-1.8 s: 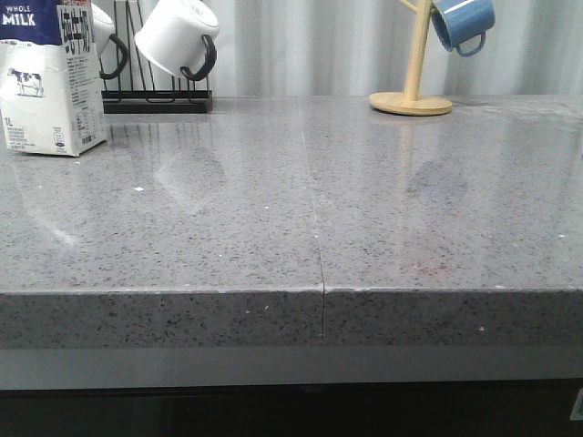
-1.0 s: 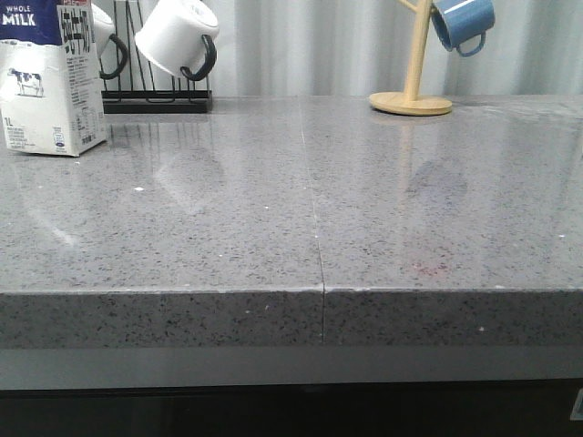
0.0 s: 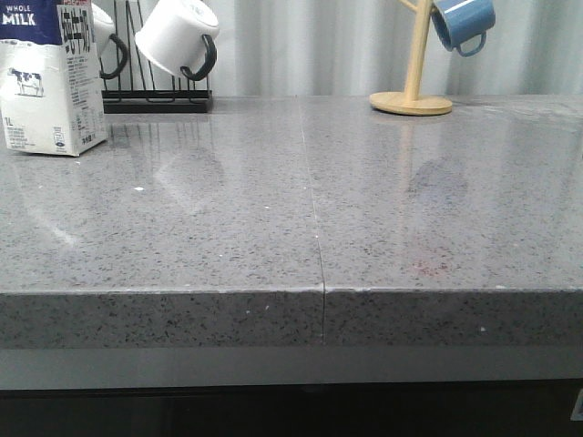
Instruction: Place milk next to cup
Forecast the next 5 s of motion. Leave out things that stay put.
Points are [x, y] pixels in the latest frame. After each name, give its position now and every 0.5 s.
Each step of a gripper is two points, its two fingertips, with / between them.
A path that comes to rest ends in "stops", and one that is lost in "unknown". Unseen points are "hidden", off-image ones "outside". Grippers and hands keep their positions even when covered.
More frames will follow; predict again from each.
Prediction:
white HOME mug: hidden hidden hidden hidden hidden hidden hidden [572, 111] [486, 73] [336, 91] [322, 118]
robot's right gripper: outside outside outside outside outside outside outside outside [538, 64]/[542, 64] [378, 85]/[381, 85] [359, 110]/[380, 110]

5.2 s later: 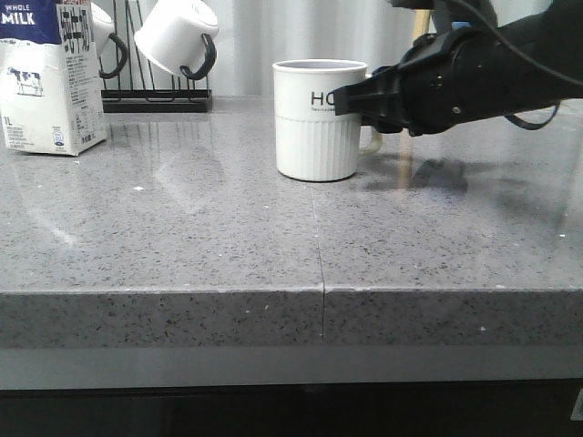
blue and white milk carton: [50, 73] [50, 73] [50, 73] [50, 73] [50, 73] [50, 73] [50, 73] [50, 73] [40, 71] [100, 51] [204, 82]
robot's left gripper: outside outside outside outside outside outside outside/[64, 29] [60, 65]/[123, 59] [64, 68]/[106, 64] [131, 24]/[173, 16] [243, 69]/[284, 61]
robot's right gripper: [363, 112]/[389, 110] [476, 137]/[478, 137] outside outside outside outside outside outside outside stops

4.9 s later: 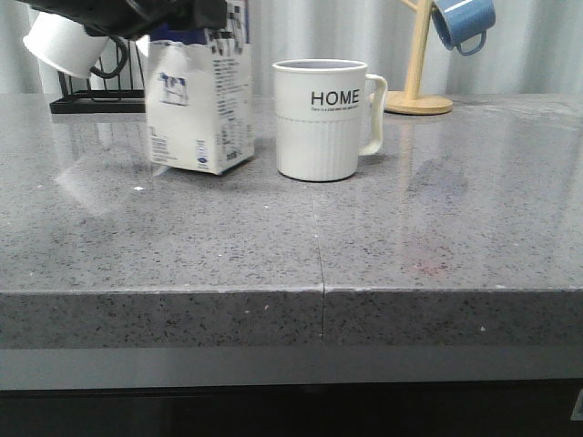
blue and white milk carton: [200, 82] [221, 80] [225, 82] stops
robot's left gripper: [235, 68]/[275, 62] [252, 69]/[293, 59] [240, 70]/[306, 53] [179, 39]/[228, 27] outside outside outside outside outside stops

